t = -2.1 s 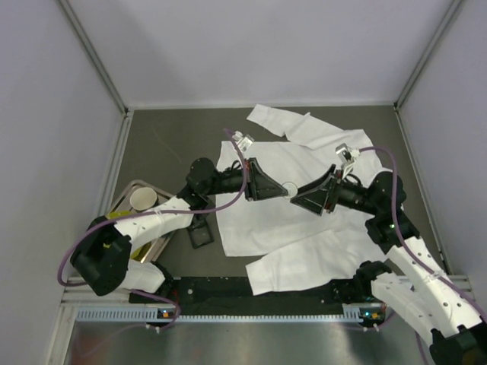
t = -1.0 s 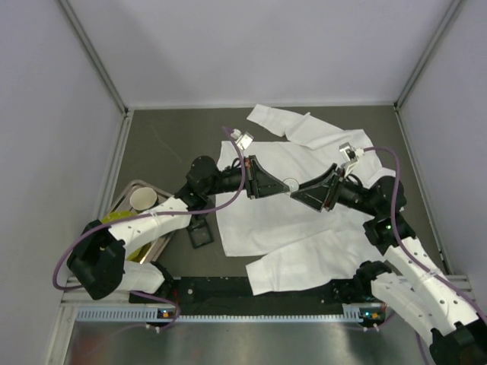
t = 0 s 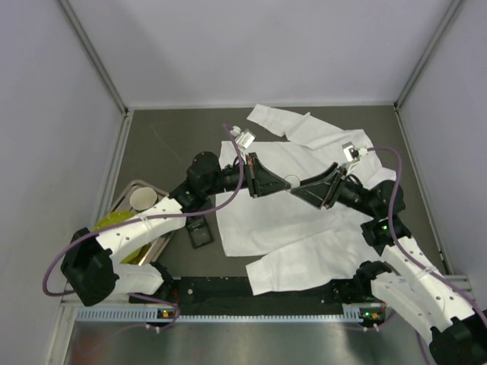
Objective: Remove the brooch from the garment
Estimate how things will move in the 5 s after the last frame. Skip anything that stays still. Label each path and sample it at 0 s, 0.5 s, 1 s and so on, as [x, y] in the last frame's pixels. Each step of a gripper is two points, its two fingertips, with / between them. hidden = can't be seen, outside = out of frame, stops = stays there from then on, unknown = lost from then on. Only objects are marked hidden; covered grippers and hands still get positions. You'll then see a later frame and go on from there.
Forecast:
round orange brooch: [291, 183] [291, 182] [290, 182] [289, 181] [288, 184] [287, 187] [287, 188] [288, 187] [288, 190] [288, 198] hidden
robot's left gripper: [290, 184]/[290, 184] [288, 183]/[288, 183] [287, 184]/[287, 184] [288, 184]/[288, 184] [287, 185]/[287, 185] [285, 189]/[285, 189] [285, 189]/[285, 189] [285, 189]/[285, 189] [285, 191]/[285, 191] [284, 200]/[284, 200] [267, 198]/[267, 198]
robot's right gripper: [292, 188]/[293, 184] [289, 186]/[291, 182] [287, 185]/[288, 183] [287, 182]/[288, 181] [286, 184]/[286, 183] [283, 188]/[283, 187] [283, 188]/[283, 188] [285, 186]/[285, 186] [286, 188]/[286, 188] [288, 197]/[293, 197] [285, 194]/[291, 199]

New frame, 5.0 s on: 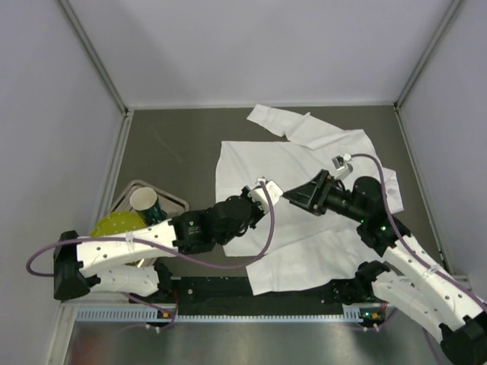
round orange brooch: hidden hidden hidden hidden hidden [253, 200] [238, 211] [211, 239] [203, 239] [197, 239] [198, 239]
robot's left gripper: [265, 198]/[265, 198] [256, 197]/[256, 197] [256, 196]/[256, 196] [258, 198]/[258, 198] [257, 202]/[257, 202] [250, 199]/[256, 210] [198, 185]/[220, 201] [194, 192]/[216, 203] [195, 195]/[217, 206] stops
robot's right gripper: [284, 194]/[290, 199] [267, 195]/[268, 197] [262, 194]/[265, 199] [263, 193]/[264, 197] [260, 200]/[261, 201] [258, 199]/[258, 199] [244, 213]/[244, 213] [209, 241]/[209, 241] [203, 238]/[203, 238] stops

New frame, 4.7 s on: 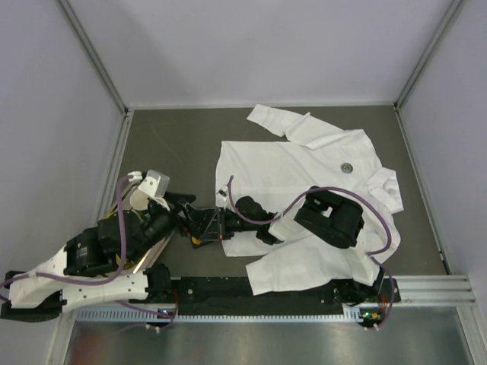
robot's left gripper: [196, 196]/[218, 207] [194, 196]/[216, 207] [194, 196]/[216, 207] [194, 197]/[215, 208] [194, 197]/[216, 209] [195, 198]/[216, 209] [196, 199]/[217, 210] [197, 200]/[218, 212] [221, 195]/[244, 209] [286, 168]/[303, 173] [300, 180]/[313, 178]
robot's right gripper: [199, 238]/[199, 238] [201, 240]/[202, 240] [200, 239]/[201, 239] [199, 238]/[199, 238] [200, 239]/[200, 239] [200, 239]/[203, 239] [202, 238]/[207, 238] [205, 236]/[212, 235] [242, 213]/[251, 212] [338, 193]/[348, 203] [372, 213]/[381, 231]

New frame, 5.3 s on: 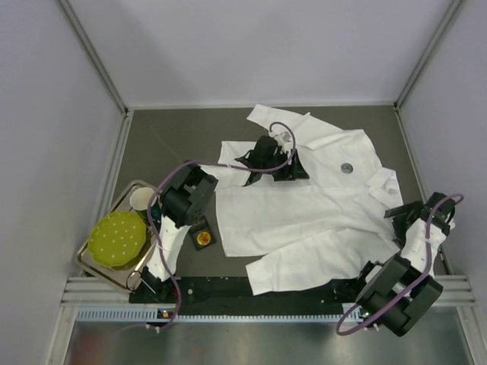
robot's left gripper: [295, 178]/[308, 177] [333, 161]/[343, 160] [344, 176]/[349, 176] [343, 175]/[348, 174] [341, 167]/[346, 167] [340, 167]/[345, 167] [340, 168]/[349, 169] [336, 168]/[344, 170] [332, 165]/[341, 166] [334, 164]/[341, 164] [335, 162]/[341, 162]
robot's right gripper: [386, 218]/[394, 239] [375, 167]/[390, 182] [353, 167]/[360, 174] [353, 163]/[358, 169] [351, 165]/[356, 171] [348, 163]/[352, 168] [347, 161]/[349, 164] [343, 159]/[345, 162] stops

